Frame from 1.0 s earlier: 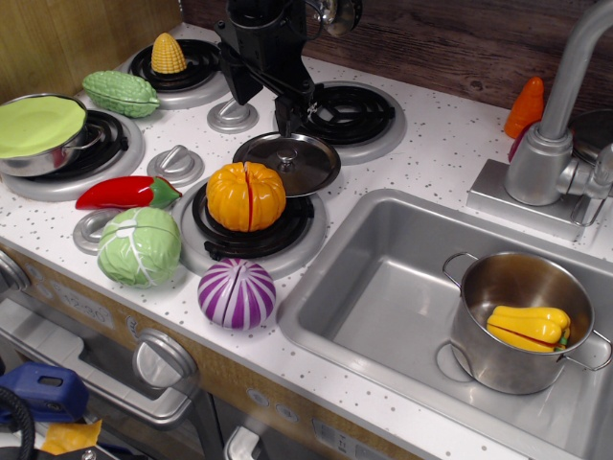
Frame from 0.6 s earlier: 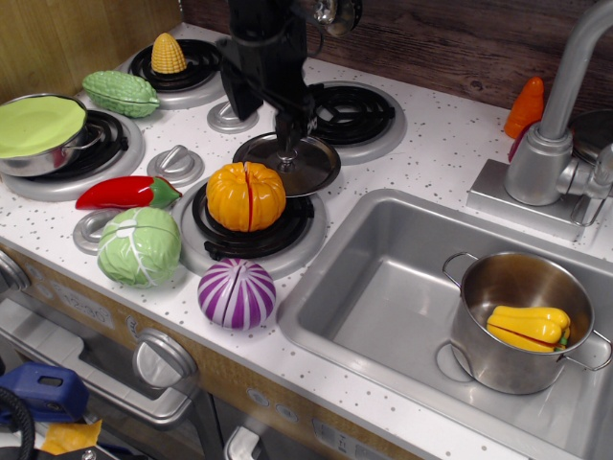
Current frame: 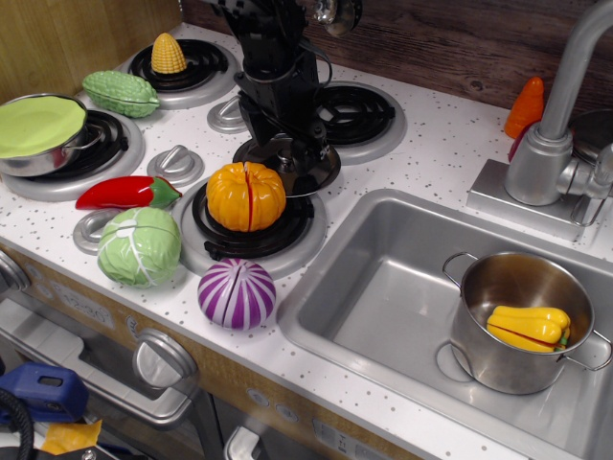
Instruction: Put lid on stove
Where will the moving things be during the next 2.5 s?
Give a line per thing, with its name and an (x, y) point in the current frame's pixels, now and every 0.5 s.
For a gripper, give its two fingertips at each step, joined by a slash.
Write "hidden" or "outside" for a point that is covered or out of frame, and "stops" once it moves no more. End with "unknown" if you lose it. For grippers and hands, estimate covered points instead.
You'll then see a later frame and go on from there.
round metal pot lid: (286, 165) (277, 162) (271, 169) (277, 121) (313, 96) (334, 93)
black robot gripper: (262, 146)/(305, 171) (274, 156)/(293, 167) (268, 161)/(283, 168) (274, 115)/(289, 122) (310, 88)/(325, 96) (331, 87)/(345, 93)

